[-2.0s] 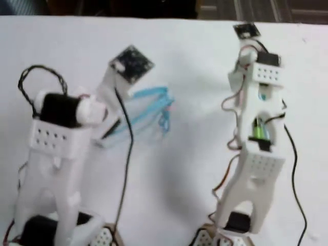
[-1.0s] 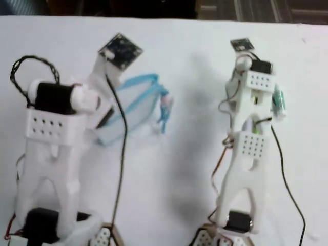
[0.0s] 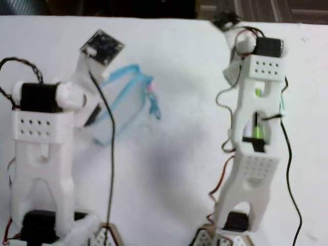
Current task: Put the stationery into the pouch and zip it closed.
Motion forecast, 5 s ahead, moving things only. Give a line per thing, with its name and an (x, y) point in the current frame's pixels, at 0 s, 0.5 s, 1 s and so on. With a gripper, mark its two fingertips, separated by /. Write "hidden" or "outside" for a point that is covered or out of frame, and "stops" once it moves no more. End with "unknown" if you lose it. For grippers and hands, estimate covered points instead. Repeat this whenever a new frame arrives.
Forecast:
mesh pouch with blue zipper: (118, 104) (124, 108) (124, 108) (122, 107) (121, 106) (121, 106) (121, 106) (121, 106) (118, 104) (108, 95) (104, 94)
small pink highlighter: hidden (212, 112) (213, 114) (212, 116) (212, 116) (213, 117) (213, 118) (215, 118) (205, 75) (165, 36) (133, 37)
left gripper: (99, 98)/(101, 93) (101, 103)/(105, 98) (102, 103)/(105, 98) (102, 102)/(105, 97) (102, 101)/(105, 96) (102, 101)/(105, 96) (102, 101)/(105, 96) (102, 101)/(105, 96) (101, 99)/(102, 94) (94, 91)/(90, 87) (91, 88)/(87, 85)
right gripper: (240, 89)/(254, 85) (233, 95)/(250, 93) (217, 96)/(238, 98) (212, 102)/(232, 110) (211, 109)/(227, 121) (214, 111)/(226, 122) (218, 112)/(225, 122) (221, 112)/(225, 122) (208, 68)/(214, 76) (165, 24)/(173, 28) (134, 26)/(142, 29)

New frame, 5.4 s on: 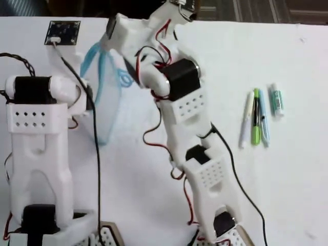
small pink highlighter: (108, 38) (100, 52) (96, 67) hidden hidden hidden hidden hidden hidden hidden hidden
green and black pen: (256, 116) (256, 116) (256, 116) (256, 116) (256, 116) (256, 116) (257, 116) (256, 113) (252, 106) (247, 98) (247, 77)
cream and lavender pen: (247, 119) (247, 119) (247, 119) (247, 119) (247, 119) (247, 119) (246, 119) (244, 119) (240, 118) (237, 117) (235, 116)
right gripper: (110, 27)/(117, 31) (101, 40)/(108, 42) (92, 55)/(102, 56) (103, 53)/(116, 53) (117, 47)/(133, 45) (220, 57)/(237, 59) (252, 100)/(270, 103) (249, 105)/(265, 108) (246, 101)/(260, 103) (244, 96)/(255, 99) (245, 73)/(255, 75)

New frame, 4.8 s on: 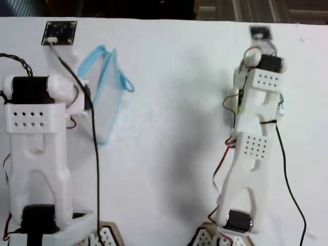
green and black pen: (245, 94) (237, 53) (175, 27) (112, 22) (106, 29) (100, 37) (102, 56) hidden hidden hidden hidden
light blue pen: hidden (242, 55) (183, 29) (120, 23) (114, 30) (108, 37) (107, 55) hidden hidden hidden hidden
right gripper: (242, 94)/(252, 96) (237, 44)/(248, 47) (178, 14)/(190, 16) (111, 14)/(125, 12) (104, 22)/(119, 20) (96, 30)/(112, 28) (95, 30)/(122, 29) (95, 28)/(128, 27) (133, 35)/(160, 33) (215, 47)/(238, 48) (228, 97)/(245, 99)

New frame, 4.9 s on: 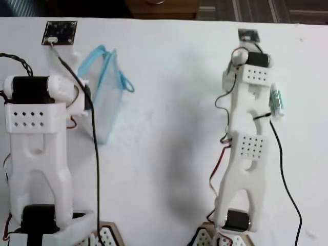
mesh pouch with blue zipper: (100, 93) (100, 93) (99, 93) (97, 93) (97, 93) (97, 93) (97, 93) (97, 93) (94, 94) (88, 94) (73, 94)
cream and lavender pen: (235, 116) (234, 116) (229, 78) (186, 41) (110, 19) (92, 27) (99, 35) hidden hidden hidden (104, 76)
left gripper: (87, 86)/(83, 84) (87, 86)/(83, 84) (85, 86)/(81, 83) (83, 86)/(78, 83) (83, 86)/(78, 83) (83, 86)/(78, 83) (83, 86)/(78, 83) (83, 86)/(78, 83) (79, 86)/(75, 83) (71, 85)/(66, 82) (49, 81)/(44, 80)
right gripper: (228, 94)/(247, 97) (228, 107)/(239, 109) (228, 68)/(236, 70) (188, 26)/(196, 26) (111, 3)/(120, 2) (89, 10)/(98, 9) (94, 9)/(108, 10) (88, 19)/(115, 17) (117, 33)/(142, 32) (143, 50)/(162, 51) (121, 67)/(137, 75)

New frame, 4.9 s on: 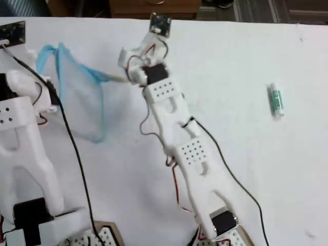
mesh pouch with blue zipper: (73, 94) (71, 95) (68, 96) (65, 96) (65, 96) (65, 96) (65, 96) (62, 98) stops
green and black pen: hidden (84, 105) (81, 106) (79, 106) (78, 104) (77, 104) (77, 104) (75, 105) stops
cream and lavender pen: (104, 76) (104, 76) (102, 75) (102, 75) (102, 75) (102, 75) (103, 76) (108, 91) (111, 98) stops
left gripper: (50, 81)/(45, 80) (46, 80)/(41, 79) (40, 81)/(36, 79) (37, 81)/(32, 79) (37, 81)/(32, 79) (37, 81)/(32, 79) (37, 81)/(32, 79) (33, 82)/(28, 80) stops
right gripper: (123, 66)/(139, 72) (115, 73)/(128, 85) (116, 78)/(127, 89) (114, 78)/(124, 87) (104, 70)/(116, 73) (119, 77)/(130, 78) (113, 72)/(122, 71) (114, 90)/(120, 86) (120, 95)/(128, 88) (120, 97)/(128, 89) (115, 107)/(119, 99)

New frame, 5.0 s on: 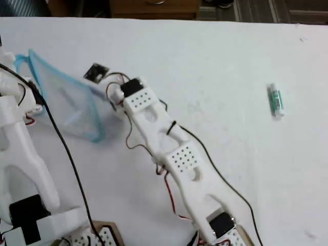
mesh pouch with blue zipper: (60, 99) (80, 95) (99, 91) (127, 104) (122, 108) (121, 107) (115, 103) (114, 103) (114, 103) (111, 102) (110, 101)
green and black pen: (74, 106) hidden hidden (127, 105) (120, 108) (119, 108) hidden hidden hidden hidden hidden
cream and lavender pen: (111, 98) (147, 94) (182, 89) (199, 123) (197, 143) (183, 122) (187, 119) (189, 101) (180, 31) (142, 37) (125, 37)
left gripper: (31, 83)/(26, 81) (62, 78)/(58, 75) (93, 73)/(90, 69) (125, 104)/(122, 98) (111, 111)/(109, 105) (111, 111)/(109, 105) (105, 104)/(102, 99) (103, 104)/(99, 99) (103, 104)/(99, 99) (100, 103)/(97, 98) (100, 102)/(96, 98)
right gripper: (115, 107)/(119, 99) (150, 103)/(156, 97) (186, 100)/(192, 95) (206, 138)/(212, 134) (205, 157)/(211, 154) (182, 128)/(189, 125) (184, 124)/(193, 122) (184, 84)/(193, 83) (187, 7)/(196, 7) (152, 5)/(168, 10) (127, 11)/(140, 14)

